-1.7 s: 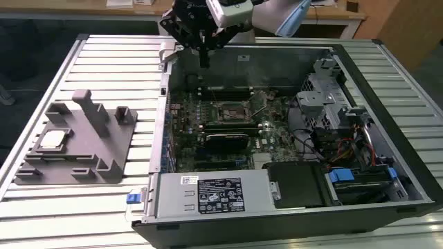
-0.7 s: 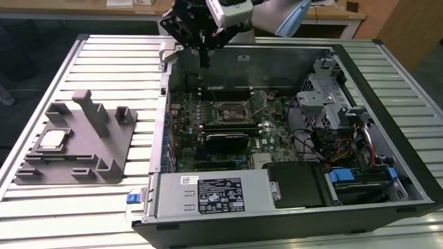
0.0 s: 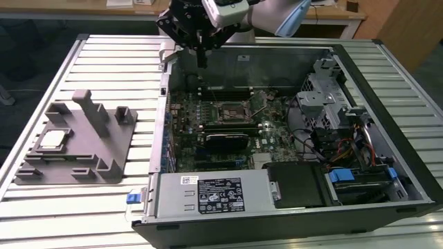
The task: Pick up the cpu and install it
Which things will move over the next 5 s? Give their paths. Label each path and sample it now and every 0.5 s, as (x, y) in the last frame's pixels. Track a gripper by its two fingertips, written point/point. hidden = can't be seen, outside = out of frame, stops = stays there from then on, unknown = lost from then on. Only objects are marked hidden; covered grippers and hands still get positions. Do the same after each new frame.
gripper: (201, 65)/(201, 65) (198, 65)/(198, 65) (194, 65)/(194, 65) (190, 65)/(190, 65) (185, 65)/(184, 65) (179, 65)/(179, 65) (173, 65)/(173, 65) (167, 65)/(166, 65) (160, 65)/(159, 65) (152, 65)/(152, 65) (144, 66)/(143, 66)

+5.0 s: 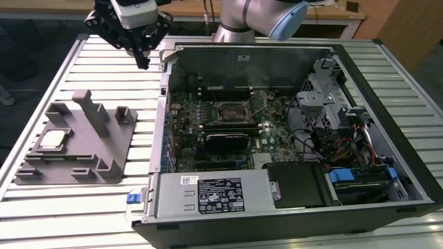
gripper: (144, 66)/(143, 66) (134, 67)/(134, 67) (125, 67)/(125, 67) (116, 68)/(116, 68) (106, 69)/(106, 69) (97, 70)/(96, 70) (87, 71)/(87, 71) (78, 72)/(78, 72) (70, 72)/(69, 72) (62, 73)/(62, 73) (55, 74)/(55, 74)

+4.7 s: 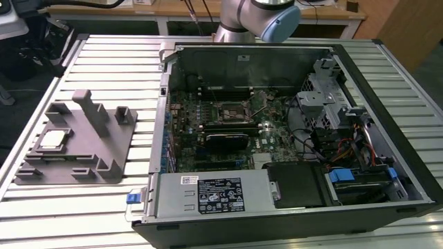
gripper: (59, 73)/(59, 73) (52, 74)/(52, 74) (46, 75)/(46, 75) (40, 77)/(40, 77) (36, 79)/(36, 79) (36, 82)/(35, 82) (35, 85)/(35, 85) (35, 88)/(35, 88) (35, 92)/(35, 92) (35, 95)/(35, 95) (35, 97)/(35, 97)

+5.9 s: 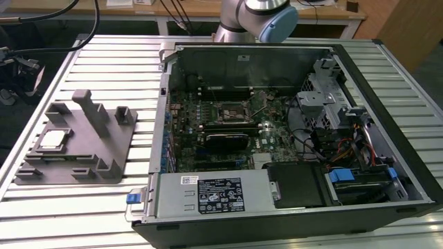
gripper: (36, 102)/(36, 102) (36, 102)/(36, 102) (36, 102)/(36, 102) (37, 103)/(36, 103) (38, 106)/(38, 106) (39, 108)/(38, 108) (39, 110)/(39, 110) (40, 113)/(40, 113) (41, 115)/(41, 115) (42, 118)/(42, 118) (43, 120)/(43, 120)

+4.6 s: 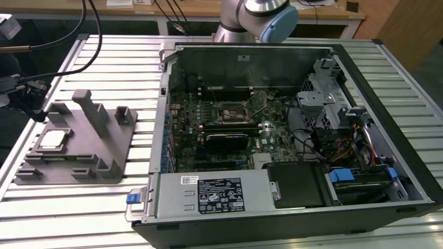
gripper: (43, 118)/(42, 118) (44, 121)/(43, 121) (44, 123)/(44, 123) (45, 126)/(45, 126) (45, 128)/(45, 128) (46, 130)/(46, 130) (48, 133)/(47, 133) (49, 135)/(49, 135) stops

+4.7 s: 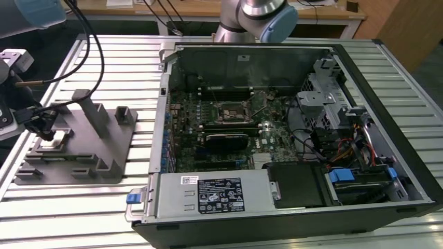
gripper: (51, 137)/(51, 137) (51, 138)/(51, 138) (52, 138)/(52, 138) (52, 138)/(52, 138) (56, 139)/(48, 138) (60, 139)/(44, 138) (62, 138)/(41, 138) stops

